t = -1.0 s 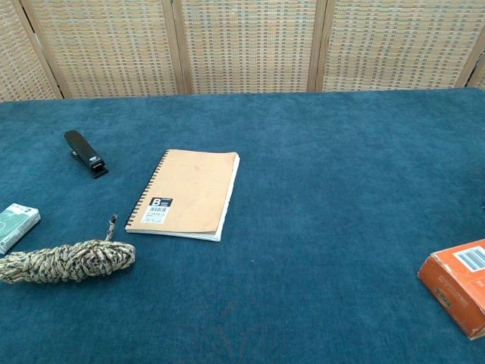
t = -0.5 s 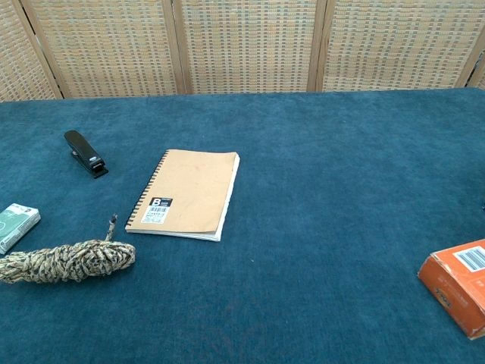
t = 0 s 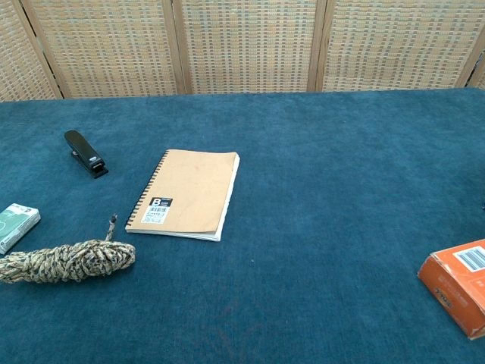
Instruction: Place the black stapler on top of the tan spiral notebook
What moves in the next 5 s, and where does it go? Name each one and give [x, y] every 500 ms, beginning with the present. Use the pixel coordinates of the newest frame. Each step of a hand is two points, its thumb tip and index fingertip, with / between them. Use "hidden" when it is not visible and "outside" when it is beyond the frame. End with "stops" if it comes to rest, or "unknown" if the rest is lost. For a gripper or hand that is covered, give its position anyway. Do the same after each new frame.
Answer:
black stapler: [86, 154] [86, 154] [86, 154] [86, 154] [86, 154] [93, 150] [121, 137] [162, 153] [171, 168] [173, 178] [175, 178]
silver five-fingered robot hand: outside outside [5, 144]/[33, 106] [37, 157]/[75, 124] [71, 158]/[101, 133] [90, 157]/[103, 145] [119, 144]/[131, 130] [157, 160]/[173, 147] [164, 174]/[181, 164] [165, 183]/[182, 174] [165, 183]/[184, 177]

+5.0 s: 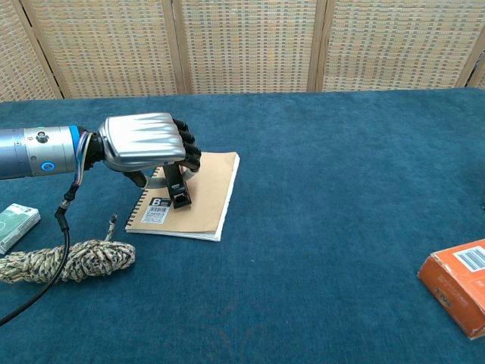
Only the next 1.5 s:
silver five-fingered robot hand: [165, 183]/[184, 177] [160, 184]/[196, 169] [139, 161]/[181, 124] [115, 143]/[152, 86]

